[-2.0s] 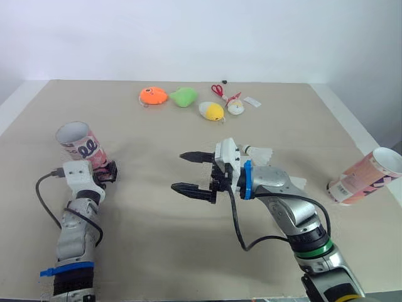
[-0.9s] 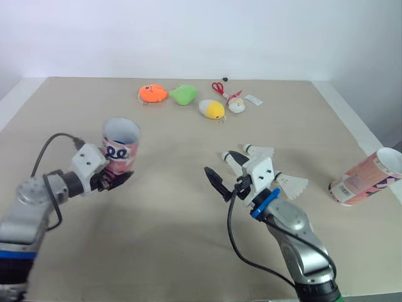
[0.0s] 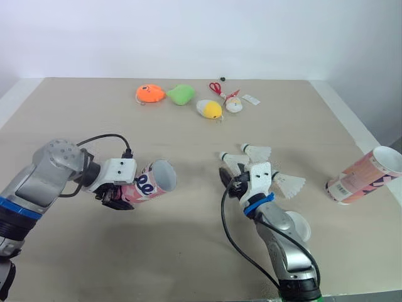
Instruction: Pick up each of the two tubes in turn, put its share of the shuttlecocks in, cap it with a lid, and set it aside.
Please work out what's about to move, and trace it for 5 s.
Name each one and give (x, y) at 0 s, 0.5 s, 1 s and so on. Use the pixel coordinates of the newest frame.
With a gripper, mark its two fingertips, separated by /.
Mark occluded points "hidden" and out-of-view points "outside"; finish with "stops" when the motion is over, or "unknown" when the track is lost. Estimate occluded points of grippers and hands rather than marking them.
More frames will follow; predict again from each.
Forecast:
white shuttlecock: (235, 162) (211, 149) (183, 170) hidden hidden hidden hidden hidden hidden hidden hidden
white shuttlecock: (289, 182) (289, 182) (289, 182) (289, 182) (289, 182) (289, 182) (289, 181) (235, 160) (184, 165) hidden hidden
left gripper: (136, 208)/(131, 188) (137, 207)/(132, 187) (138, 204)/(133, 185) (140, 202)/(135, 183) stops
right gripper: (220, 168)/(239, 163) (209, 159)/(213, 157) (187, 181)/(191, 178) (185, 179)/(197, 157) (267, 180)/(300, 175) (263, 185)/(295, 182) (275, 182)/(289, 181) (229, 166)/(235, 164) (181, 176)/(185, 173) (195, 173)/(201, 170) (223, 165)/(232, 163)

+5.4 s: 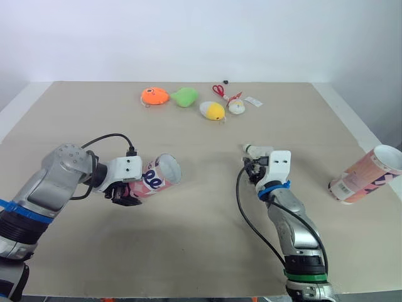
pink tube with dark lettering: (154, 177) (154, 177) (154, 177) (154, 177) (153, 177) (154, 176) (171, 157) (188, 161) (192, 171) stops
white shuttlecock: (258, 154) (221, 158) (184, 161) (168, 167) hidden hidden (187, 130) (188, 147) (192, 159) (192, 159) hidden
round white lid: hidden hidden (295, 225) (295, 225) hidden (295, 225) (295, 225) (295, 225) (295, 225) (292, 223) (252, 195)
left gripper: (143, 203)/(137, 183) (142, 203)/(137, 183) (142, 203)/(136, 183) (142, 203)/(136, 183) (142, 203)/(136, 183) (143, 203)/(137, 183) (171, 189)/(164, 168) (202, 187)/(188, 171) (207, 194)/(191, 180) stops
right gripper: (246, 159)/(257, 157) (218, 165)/(225, 162) (189, 171)/(193, 168) (172, 172)/(178, 150) (159, 173)/(162, 162) (157, 168)/(159, 165) (209, 171)/(210, 161) (283, 209)/(288, 183) (282, 225)/(288, 199) (283, 213)/(285, 209) (244, 184)/(246, 180)

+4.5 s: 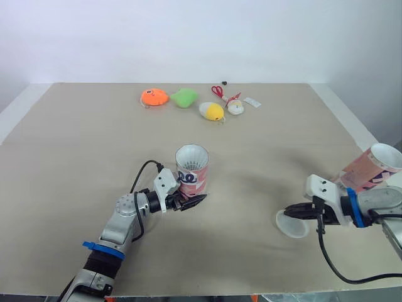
pink tube with dark lettering: (192, 171) (193, 172) (195, 173) (195, 173) (194, 173) (193, 172) (193, 172) (193, 172) (196, 174) (192, 177) (190, 180)
round white lid: (292, 223) (252, 195) (212, 166) (196, 155) (194, 156) (193, 156) (194, 157) (194, 157) (197, 158) (193, 161) (190, 164)
left gripper: (207, 195)/(192, 181) (208, 196)/(193, 181) (209, 196)/(194, 182) (209, 196)/(194, 182) (208, 196)/(193, 181) (208, 196)/(192, 181) (208, 197)/(192, 182) (209, 197)/(193, 182) (209, 198)/(194, 183) (205, 204)/(192, 188) (196, 209)/(185, 190)
right gripper: (283, 213)/(285, 209) (244, 184)/(246, 180) (205, 155)/(206, 151) (189, 145)/(190, 141) (187, 147)/(188, 143) (185, 151)/(185, 140) (183, 158)/(182, 133) (190, 125)/(188, 104) (193, 159)/(193, 155) (210, 162)/(211, 142) (218, 172)/(223, 140)

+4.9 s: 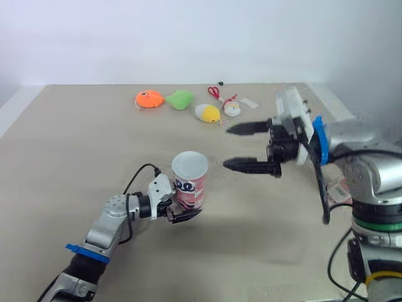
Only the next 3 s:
pink tube with dark lettering: (190, 181) (192, 180) (214, 166) (236, 153) (258, 150) (280, 150) (303, 150)
round white lid: (190, 164) (192, 164) (218, 149) (244, 135) (269, 132) (293, 131) (318, 131)
left gripper: (202, 209)/(190, 192) (171, 206)/(165, 181) (177, 193)/(169, 167) (183, 180)/(174, 154) (181, 177)/(169, 153) (177, 177)/(163, 156) (172, 177)/(156, 159)
right gripper: (222, 164)/(225, 131) (202, 203)/(211, 178) (212, 187)/(225, 170) (221, 172)/(239, 162) (234, 173)/(254, 165) (247, 178)/(270, 171) (261, 184)/(285, 176)

